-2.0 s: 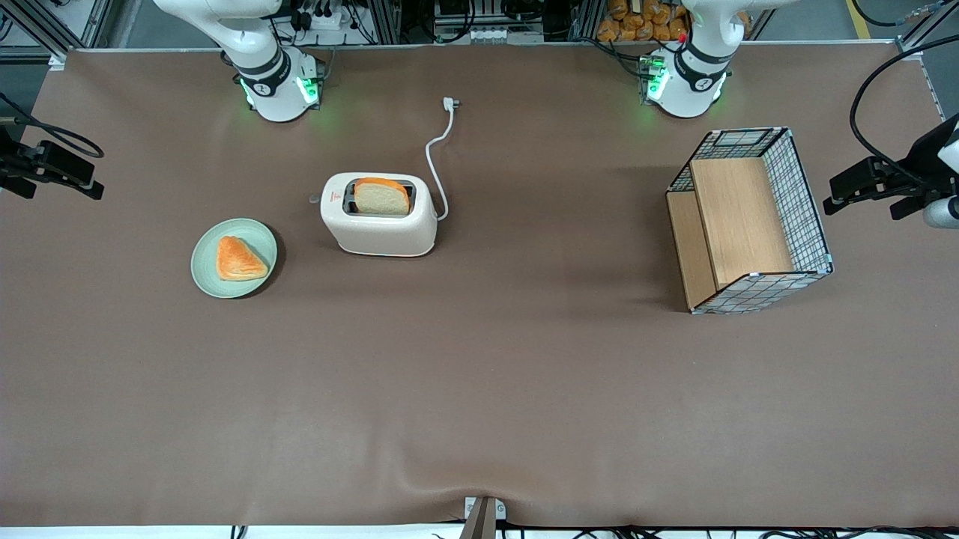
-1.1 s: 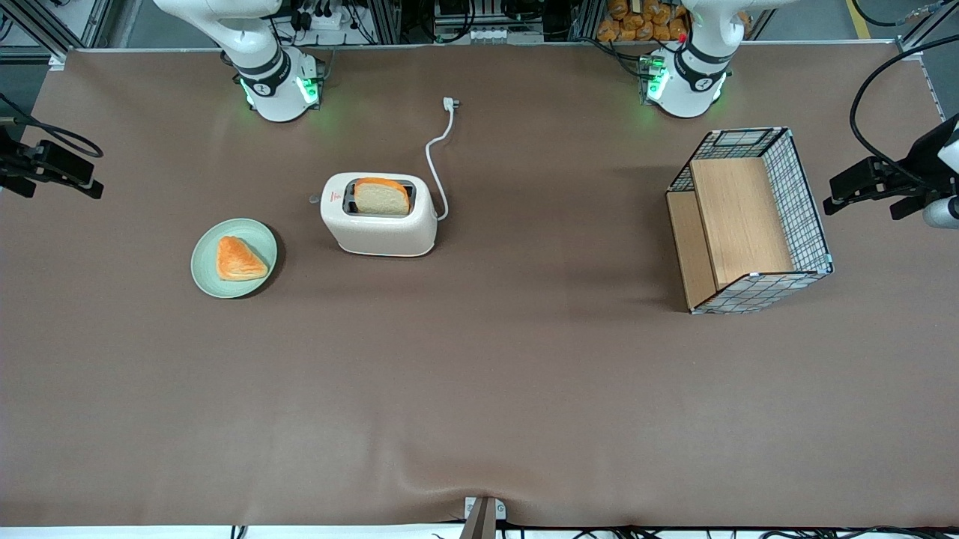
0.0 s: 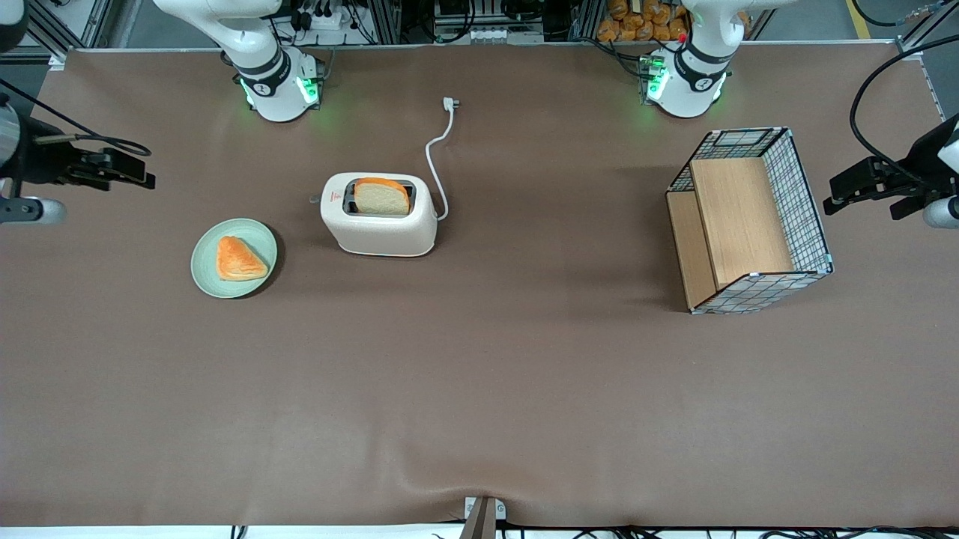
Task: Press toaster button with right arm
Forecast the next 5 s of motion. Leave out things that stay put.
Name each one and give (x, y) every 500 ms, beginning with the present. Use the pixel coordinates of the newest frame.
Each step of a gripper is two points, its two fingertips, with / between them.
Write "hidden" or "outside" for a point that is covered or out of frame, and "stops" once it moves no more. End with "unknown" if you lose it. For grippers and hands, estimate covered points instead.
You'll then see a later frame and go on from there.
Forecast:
gripper: (108, 184)/(152, 182) (174, 191)/(176, 191) (223, 196)/(224, 196) (261, 198)/(262, 198) (289, 200)/(289, 200) (300, 199)/(300, 199) (307, 197)/(308, 197) (313, 199)/(314, 199) stops

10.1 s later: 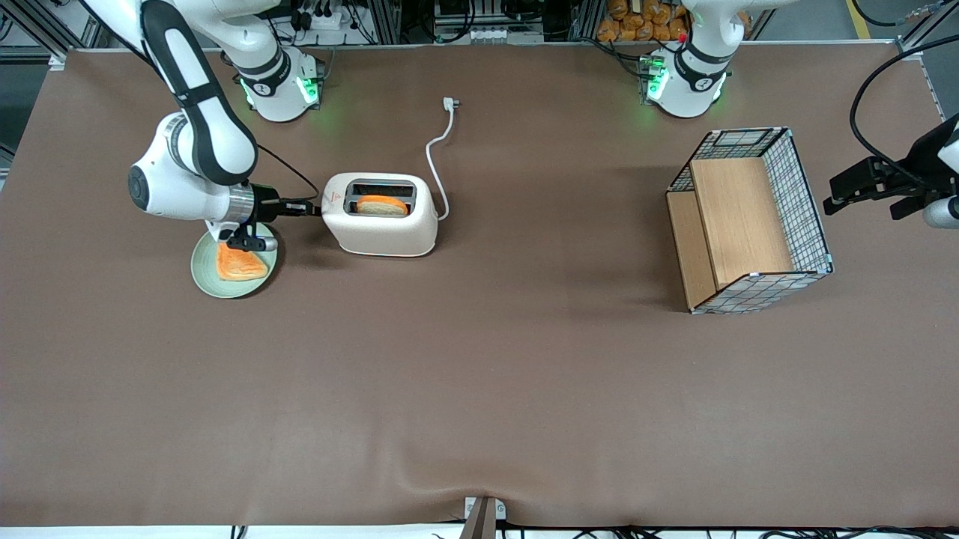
gripper: (319, 211)/(319, 211) (290, 210)/(296, 210) (217, 213)/(246, 208) (120, 231)/(164, 223) (39, 220)/(100, 209) (10, 182)/(73, 182) (19, 176)/(81, 177) (6, 178)/(70, 180) stops

